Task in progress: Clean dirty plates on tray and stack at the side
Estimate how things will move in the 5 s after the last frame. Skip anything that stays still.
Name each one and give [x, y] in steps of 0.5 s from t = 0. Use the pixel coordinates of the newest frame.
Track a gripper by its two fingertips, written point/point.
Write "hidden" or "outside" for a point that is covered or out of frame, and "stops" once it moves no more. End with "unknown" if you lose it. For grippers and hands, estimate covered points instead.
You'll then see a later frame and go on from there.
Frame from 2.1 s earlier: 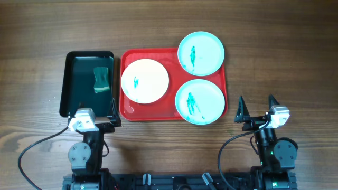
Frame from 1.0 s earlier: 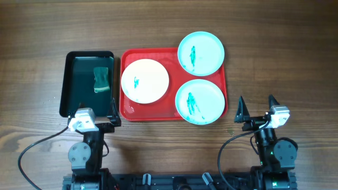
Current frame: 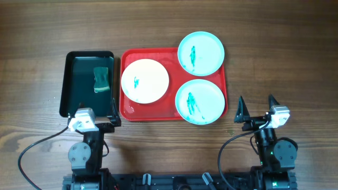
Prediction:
robot's left gripper: [84, 101]/[111, 99] [81, 100]/[110, 97] [78, 83]/[108, 79] [84, 67]/[113, 62] [79, 80]/[106, 67] [74, 77]/[95, 66] [78, 76]/[95, 68] [95, 77]/[104, 75] [94, 75]/[101, 73] [100, 77]/[104, 76] [99, 73]/[99, 73]
robot's right gripper: [241, 97]/[268, 95] [236, 98]/[263, 94] [234, 87]/[262, 79] [221, 51]/[244, 48] [177, 62]/[191, 62] [166, 72]/[172, 72] [166, 76]/[167, 76] stops

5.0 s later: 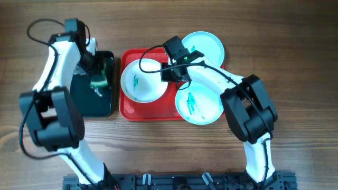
white plate: [144, 81] [144, 81] [144, 80] [144, 80] [144, 80] [144, 80] [144, 80] [144, 80] [144, 80] [145, 80] [153, 67]
green sponge: [98, 75] [126, 68] [138, 80] [143, 83] [144, 83] [139, 85] [135, 85] [139, 81] [141, 79] [125, 67] [117, 57]
robot's left gripper: [99, 73]/[99, 73] [129, 69]/[129, 69] [141, 79]/[141, 79] [129, 82]/[129, 82] [137, 72]/[137, 72] [148, 74]/[148, 74] [139, 86]/[139, 86] [130, 80]/[130, 80] [136, 73]/[136, 73] [137, 71]/[137, 71] [114, 54]/[114, 53]
robot's right gripper: [166, 76]/[166, 76] [166, 77]/[166, 77] [166, 77]/[166, 77] [166, 77]/[166, 77] [166, 78]/[166, 78] [166, 78]/[166, 78] [166, 78]/[166, 78] [166, 78]/[166, 78] [166, 78]/[166, 78] [166, 79]/[166, 79] [180, 61]/[181, 61]

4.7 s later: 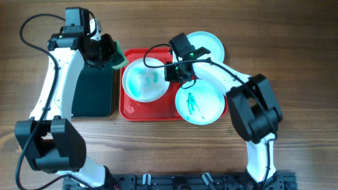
white plate: [146, 80] [158, 59] [167, 51] [177, 61] [246, 60] [259, 73] [257, 80] stops
light blue plate: [200, 102] [200, 102] [200, 102] [200, 102] [200, 102] [200, 102] [200, 102] [199, 102] [180, 96] [160, 88] [158, 84]
green sponge: [117, 56] [117, 57] [117, 57] [116, 57] [125, 59] [127, 59] [127, 60] [127, 60] [127, 60] [130, 63] [139, 70]
robot's left gripper: [116, 53]/[116, 53] [114, 54]/[114, 54] [114, 54]/[114, 54] [113, 54]/[113, 54] [121, 55]/[121, 55] [125, 56]/[125, 56] [125, 56]/[125, 56] [124, 55]/[125, 55] [124, 56]/[124, 56] [125, 58]/[125, 58] [135, 66]/[135, 66]
robot's right gripper: [168, 77]/[169, 77] [186, 60]/[186, 60] [185, 56]/[185, 56] [189, 63]/[189, 63] [283, 61]/[283, 61] [273, 88]/[282, 96] [231, 89]/[240, 92] [221, 102]/[225, 102] [193, 87]/[193, 87] [178, 85]/[183, 86] [175, 82]/[182, 85]

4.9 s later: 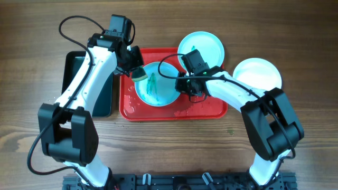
light blue plate: [158, 84] [156, 82] [155, 80] [154, 79] [154, 79] [155, 81] [157, 83] [160, 86] [182, 72] [179, 75] [226, 75]
green sponge: [138, 70] [142, 72] [147, 75] [153, 76] [159, 79] [155, 83] [142, 70] [128, 57] [126, 55] [126, 55] [130, 58]
robot's left gripper: [136, 66]/[136, 66] [140, 73]/[140, 73] [152, 79]/[152, 79] [144, 84]/[144, 84] [151, 72]/[151, 72] [169, 84]/[169, 84] [149, 75]/[149, 75] [127, 50]/[127, 50] [124, 52]/[124, 52] [124, 52]/[124, 52] [124, 56]/[124, 56]
robot's right gripper: [177, 86]/[182, 88] [178, 82]/[179, 82] [178, 82]/[178, 82] [177, 83]/[177, 83] [177, 82]/[177, 82] [177, 82]/[177, 82] [175, 83]/[175, 83] [176, 88]/[176, 88] [203, 73]/[203, 72] [200, 70]/[200, 70] [250, 68]/[250, 68]

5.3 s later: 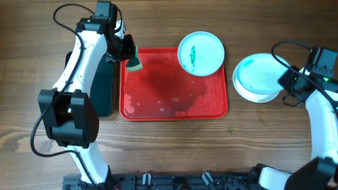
light blue plate: [262, 73] [257, 79] stops
light blue plate: [201, 53] [201, 53] [200, 57] [183, 79] [181, 79] [164, 77] [161, 76] stops
green sponge: [134, 60] [134, 59] [133, 56] [133, 56] [134, 58] [139, 63] [146, 73] [154, 78] [158, 81] [152, 78] [155, 71]
robot's left gripper: [131, 56]/[132, 56] [132, 55]/[132, 55] [131, 52]/[131, 52] [131, 52]/[131, 52] [131, 52]/[131, 52] [137, 57]/[137, 57] [146, 72]/[146, 72] [160, 69]/[160, 69] [166, 75]/[166, 75] [159, 84]/[159, 84] [145, 72]/[145, 72]
robot's right gripper: [288, 82]/[289, 82] [248, 61]/[258, 67] [212, 71]/[216, 74] [199, 82]/[208, 84] [205, 76]/[205, 76] [184, 82]/[184, 83] [183, 80]/[183, 81] stops

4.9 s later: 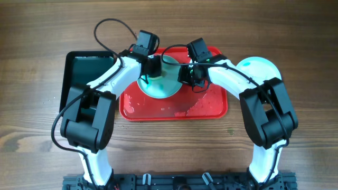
light blue plate: [160, 77] [159, 78] [158, 80] [156, 82] [160, 82] [181, 71] [202, 63] [223, 68] [244, 73] [257, 77] [257, 79]
green sponge: [155, 70] [154, 72] [154, 74] [154, 75] [164, 82] [145, 70] [130, 60] [131, 60] [132, 60] [121, 63] [99, 72]
robot's left gripper: [152, 67]/[152, 67] [161, 80]/[161, 80] [156, 88]/[156, 88] [149, 74]/[149, 74] [168, 77]/[168, 77] [128, 59]/[128, 59] [125, 55]/[125, 55] [125, 55]/[125, 55] [129, 55]/[129, 55] [129, 56]/[129, 56] [87, 63]/[87, 63]
robot's right gripper: [182, 80]/[182, 80] [180, 83]/[180, 83] [179, 85]/[180, 85] [178, 85]/[178, 85] [178, 86]/[178, 86] [193, 84]/[193, 84] [218, 64]/[218, 64] [217, 63]/[217, 63] [244, 71]/[244, 71] [275, 87]/[284, 93] [226, 70]/[243, 74]

